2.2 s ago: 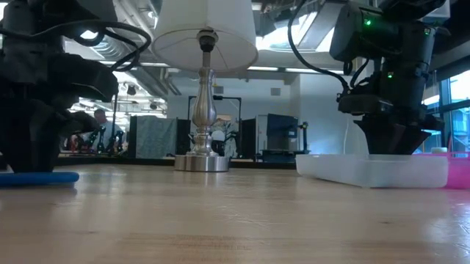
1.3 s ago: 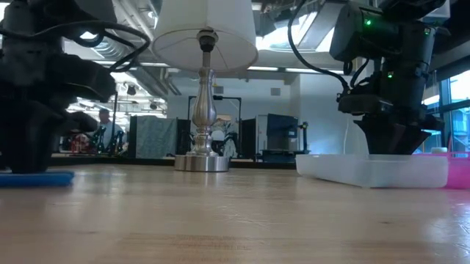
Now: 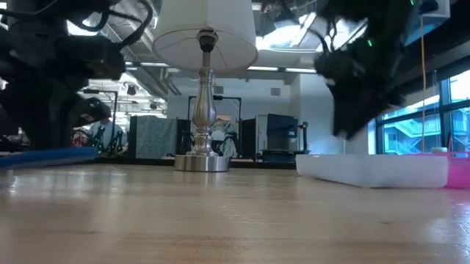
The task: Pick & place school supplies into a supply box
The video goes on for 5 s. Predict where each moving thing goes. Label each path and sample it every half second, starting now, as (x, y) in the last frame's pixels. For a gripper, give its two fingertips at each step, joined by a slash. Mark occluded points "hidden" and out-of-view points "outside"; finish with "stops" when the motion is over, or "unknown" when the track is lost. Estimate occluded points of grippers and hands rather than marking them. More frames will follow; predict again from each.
blue-handled scissors: (28, 160) (86, 98) (120, 62) (119, 53) (108, 46) (99, 38) (100, 24) (115, 17) (182, 37) (254, 57) (341, 78)
robot's left gripper: (61, 159)/(59, 158) (143, 81)/(141, 80) (151, 45)/(149, 43) (166, 25)/(164, 23) (158, 13)/(155, 10) (163, 2)/outside outside outside (167, 21)/outside (167, 68)/(153, 51) (167, 68)/(153, 52)
robot's right gripper: (336, 138)/(348, 141) (256, 24)/(256, 41) outside outside outside outside outside outside outside outside (365, 35)/(364, 34)

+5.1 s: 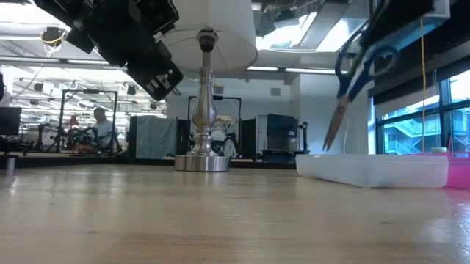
blue-handled scissors: (358, 82) (354, 105) (350, 127) (344, 158) (339, 177) (339, 177) (328, 177) (303, 177) (289, 177) stops
translucent supply box with pink lid: (404, 171) (391, 170) (378, 170) (374, 169) (372, 169) (372, 169) (360, 169) (341, 169) (332, 168) stops
robot's left gripper: (168, 69)/(155, 53) (182, 79)/(172, 67) (184, 84)/(176, 73) (179, 106)/(170, 96) (179, 106)/(170, 96) (190, 111)/(188, 105) (189, 125)/(187, 121) (211, 165)/(211, 165) (220, 164)/(220, 164) stops
robot's right gripper: (366, 46)/(365, 45) (371, 97)/(370, 94) (370, 107)/(369, 104) (381, 117)/(377, 113) (376, 117)/(374, 112) (379, 139)/(386, 135) (373, 171)/(380, 168) (338, 166)/(344, 166) (321, 159)/(327, 160) (384, 121)/(391, 119) (391, 152)/(397, 150)

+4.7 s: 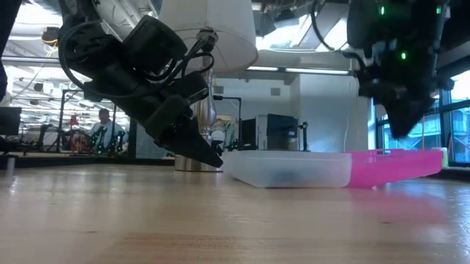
blue-handled scissors: (287, 177) (286, 177) (277, 177) (270, 177) (270, 177) (270, 177) (272, 165) (296, 169) (298, 174) (295, 174) (282, 172)
translucent supply box with pink lid: (331, 168) (331, 168) (322, 165) (314, 161) (311, 155) (307, 146) (305, 143) (352, 172) (356, 172) (354, 172) (341, 168)
robot's left gripper: (221, 164)/(221, 164) (220, 165)/(220, 165) (219, 166)/(219, 166) (216, 169)/(216, 169) (216, 169)/(216, 169) (215, 170)/(215, 170) (217, 168)/(217, 168) (211, 175)/(211, 175) (221, 164)/(221, 164) stops
robot's right gripper: (396, 137)/(402, 135) (385, 155)/(390, 154) (372, 155)/(377, 155) (356, 136)/(361, 137) (348, 124)/(353, 125) (334, 110)/(339, 113) (315, 103)/(321, 108) (307, 108)/(312, 113) (401, 129)/(407, 129) outside (463, 194)/(461, 191)

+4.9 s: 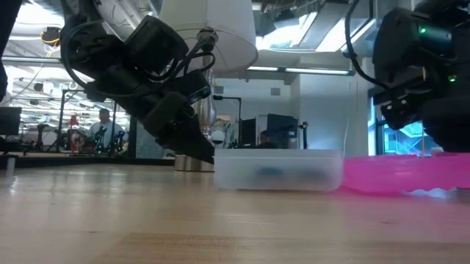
blue-handled scissors: (283, 174) (276, 167) (268, 161) (270, 159) (288, 165) (301, 173) (305, 177) (302, 177) stops
translucent supply box with pink lid: (344, 171) (331, 159) (318, 147) (306, 141) (295, 146) (296, 154) (299, 158) stops
robot's left gripper: (223, 163)/(223, 163) (232, 186)/(232, 186) (237, 184)/(237, 184) (236, 185)/(236, 185) (236, 186)/(236, 186) (227, 193)/(227, 193) (181, 174)/(181, 174) (178, 169)/(178, 169) (177, 169)/(177, 169) (177, 169)/(177, 169) (173, 171)/(173, 171)
robot's right gripper: (462, 193)/(466, 192) (426, 189)/(419, 182) (406, 181)/(402, 176) (360, 128)/(357, 130) (303, 90)/(305, 99) (297, 104)/(297, 112) (290, 98)/(285, 109) (283, 138)/(277, 142) (282, 147)/(283, 153) (291, 156)/(294, 157) (283, 150)/(291, 152)

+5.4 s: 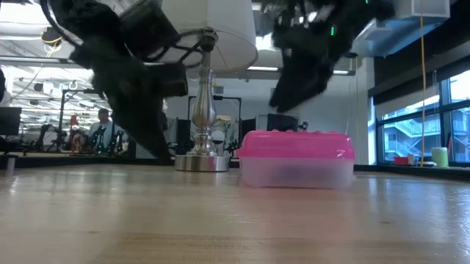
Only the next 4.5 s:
robot's left gripper: (168, 161)/(168, 161) (175, 80)/(175, 79) (138, 38)/(138, 38) (120, 30)/(120, 30) (124, 51)/(124, 51) stops
robot's right gripper: (271, 111)/(279, 117) (305, 33)/(295, 59) (361, 22)/(341, 55) (408, 18)/(377, 49) (410, 25)/(379, 51) (410, 23)/(379, 47) (404, 39)/(373, 59) (402, 44)/(372, 64) stops

